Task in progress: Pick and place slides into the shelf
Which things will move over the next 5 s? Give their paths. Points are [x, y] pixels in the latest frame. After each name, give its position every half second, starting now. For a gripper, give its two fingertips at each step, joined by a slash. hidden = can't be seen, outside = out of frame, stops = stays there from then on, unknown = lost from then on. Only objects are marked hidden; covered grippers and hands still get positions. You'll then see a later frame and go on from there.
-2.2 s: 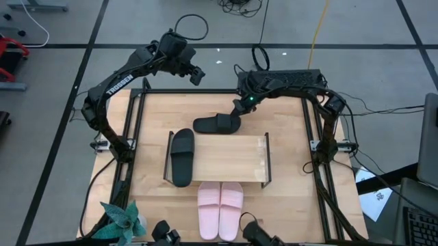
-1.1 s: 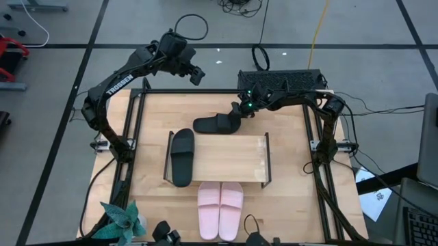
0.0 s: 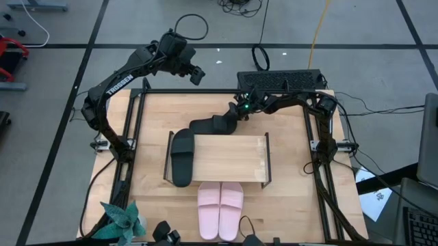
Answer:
black slide sandal: [214, 126] [214, 126] [212, 125] [216, 106] [230, 90] [236, 98] [239, 109] [239, 117] [237, 120] [234, 120] [232, 124]
robot's left gripper: [196, 68]/[204, 74] [196, 68]/[204, 74] [196, 68]/[204, 74] [195, 67]/[203, 73] [195, 66]/[203, 73] [205, 77]/[209, 84] [216, 81]/[218, 89] [228, 84]/[231, 100] [232, 90]/[235, 107] [234, 102]/[235, 118] [236, 106]/[238, 122]
robot's right gripper: [222, 118]/[225, 119] [221, 120]/[223, 121] [221, 118]/[222, 118] [226, 100]/[226, 100] [243, 85]/[243, 85] [256, 86]/[256, 86] [255, 101]/[255, 101] [254, 107]/[254, 107] [253, 111]/[253, 111] [251, 107]/[251, 107] [246, 116]/[246, 116]

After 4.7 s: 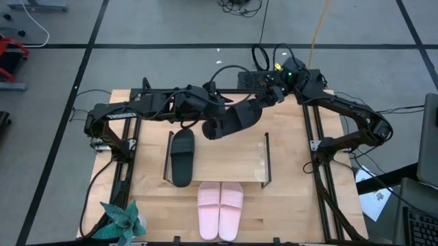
black slide sandal: [232, 120] [232, 128] [231, 127] [229, 126] [226, 125] [224, 123] [220, 118] [220, 114] [221, 123] [224, 141] [222, 142]
robot's left gripper: [233, 102]/[235, 118] [237, 107]/[238, 122] [233, 111]/[233, 118] [229, 106]/[230, 115] [233, 106]/[234, 114] [233, 109]/[233, 110] [223, 100]/[223, 100] [216, 96]/[216, 96] [211, 102]/[211, 102] [215, 122]/[215, 122] [215, 125]/[215, 125]
robot's right gripper: [249, 109]/[249, 109] [245, 116]/[245, 116] [245, 115]/[245, 115] [245, 116]/[245, 116] [244, 117]/[244, 117] [244, 117]/[244, 117] [247, 112]/[246, 113] [248, 91]/[246, 90] [243, 91]/[242, 90] [259, 89]/[258, 89] [269, 97]/[269, 97]

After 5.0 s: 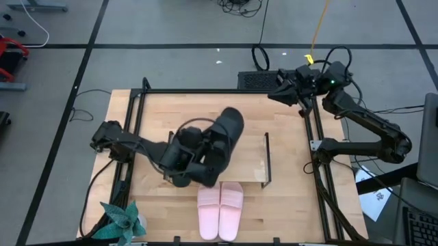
black slide sandal: [222, 142] [213, 128] [213, 135] [214, 141] [215, 138] [215, 129] [215, 126] [214, 108] [221, 88] [223, 82] [226, 81]
robot's left gripper: [215, 125]/[215, 125] [203, 113]/[203, 113] [203, 119]/[203, 119] [205, 127]/[205, 127] [205, 121]/[205, 121] [205, 112]/[205, 112] [205, 109]/[205, 109] [202, 93]/[202, 93] [209, 76]/[209, 76] [211, 70]/[211, 70] [215, 69]/[215, 69]
robot's right gripper: [269, 97]/[269, 97] [258, 121]/[258, 121] [248, 121]/[248, 121] [248, 121]/[248, 121] [242, 129]/[242, 129] [237, 132]/[235, 126] [233, 122]/[234, 113] [233, 108]/[238, 96] [236, 95]/[243, 83] [244, 90]/[251, 78] [244, 87]/[252, 75]

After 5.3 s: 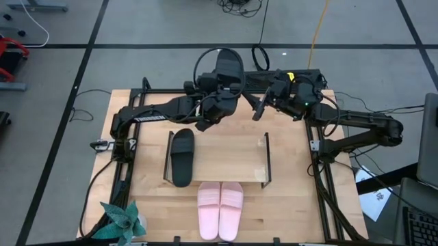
black slide sandal: [227, 81] [227, 82] [229, 85] [230, 86] [231, 87] [231, 87] [231, 87] [231, 89] [228, 99] [226, 110] [223, 120]
robot's left gripper: [216, 69]/[216, 69] [215, 70]/[215, 70] [217, 72]/[217, 72] [218, 75]/[218, 75] [220, 77]/[220, 77] [221, 78]/[221, 78] [222, 80]/[222, 80] [220, 84]/[224, 86] [207, 103]/[214, 106] [179, 98]/[186, 102] [163, 106]/[169, 111]
robot's right gripper: [240, 90]/[247, 77] [237, 89]/[244, 77] [237, 91]/[242, 78] [238, 89]/[243, 75] [239, 85]/[244, 75] [240, 83]/[242, 78] [241, 81]/[241, 80] [242, 78]/[242, 77] [241, 79]/[241, 79] [237, 91]/[237, 91] [234, 112]/[234, 112]

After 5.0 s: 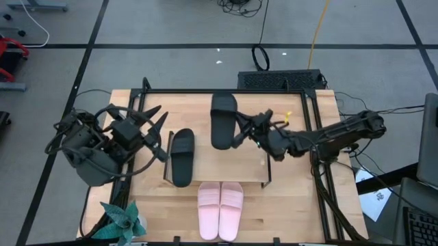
black slide sandal: [223, 120] [219, 137] [207, 151] [208, 154] [205, 156] [204, 158] [201, 159] [199, 160] stops
robot's right gripper: [234, 112]/[234, 112] [231, 131]/[231, 131] [217, 143]/[217, 143] [218, 147]/[218, 147] [214, 148]/[214, 148] [212, 151]/[212, 151] [212, 151]/[212, 151] [207, 155]/[207, 155] [205, 157]/[206, 156] [204, 159]/[208, 155] [202, 160]/[206, 155]

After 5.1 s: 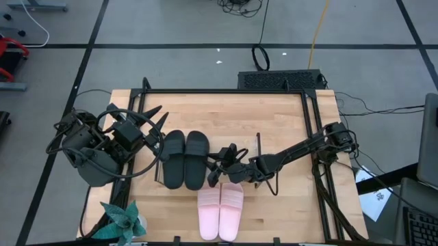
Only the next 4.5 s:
robot's left gripper: [162, 106]/[169, 112] [162, 106]/[169, 112] [162, 106]/[169, 112] [162, 106]/[169, 112] [162, 109]/[168, 115] [168, 120]/[173, 128] [163, 142]/[167, 150] [162, 149]/[166, 157] [162, 149]/[166, 157] [163, 154]/[166, 163]
robot's right gripper: [202, 160]/[206, 155] [203, 159]/[207, 154] [203, 159]/[208, 154] [207, 160]/[211, 154] [233, 202]/[232, 194] [242, 214]/[240, 206] [244, 217]/[242, 209] [246, 222]/[245, 214] [241, 218]/[241, 211] [242, 234]/[241, 226]

